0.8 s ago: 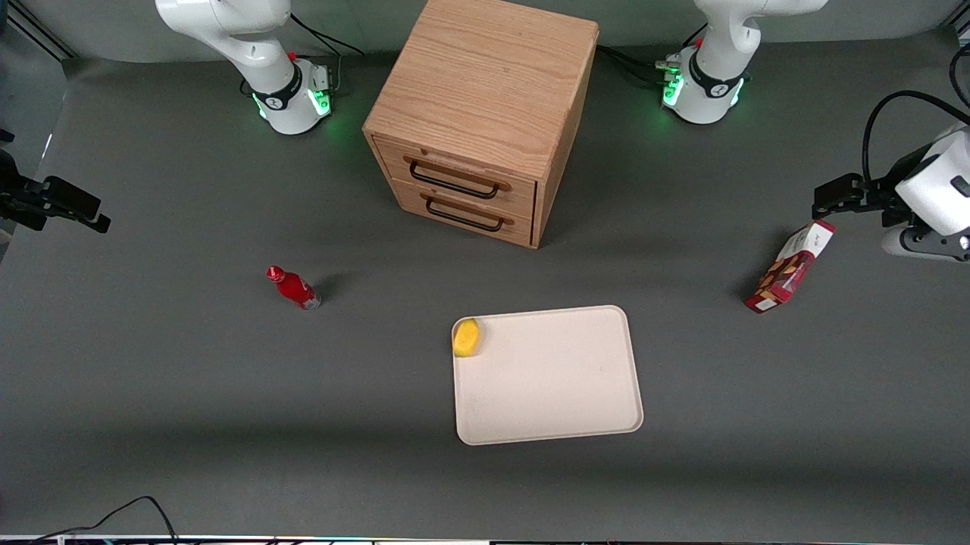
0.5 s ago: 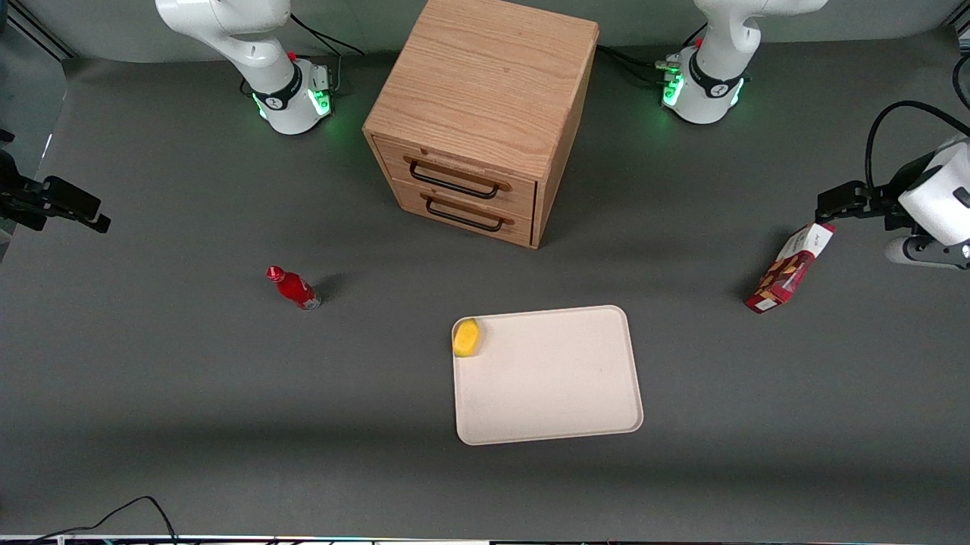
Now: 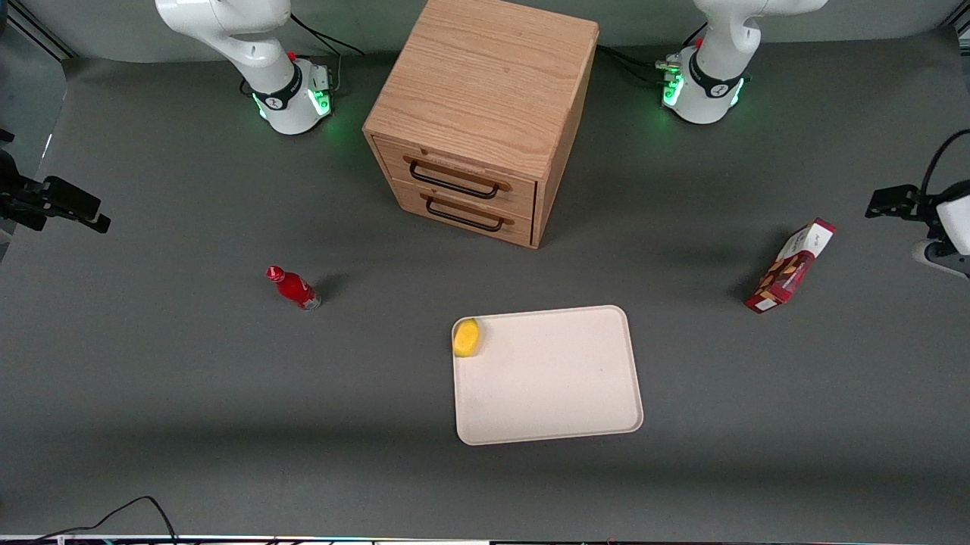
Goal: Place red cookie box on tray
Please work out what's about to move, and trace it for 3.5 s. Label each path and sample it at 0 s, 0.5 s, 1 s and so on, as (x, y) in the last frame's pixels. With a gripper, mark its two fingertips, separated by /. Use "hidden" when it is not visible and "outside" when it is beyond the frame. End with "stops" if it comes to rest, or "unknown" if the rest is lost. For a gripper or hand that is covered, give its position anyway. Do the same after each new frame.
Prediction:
red cookie box: (790, 266) (790, 267) (789, 268) (799, 253) (702, 292) (634, 351) (624, 365) (624, 365)
gripper: (869, 212)/(926, 232) (790, 252)/(830, 272) (784, 264)/(794, 269) (800, 259)/(810, 262) (688, 275)/(699, 275) (622, 363)/(631, 362) (621, 362)/(657, 358) (746, 272)/(805, 275)

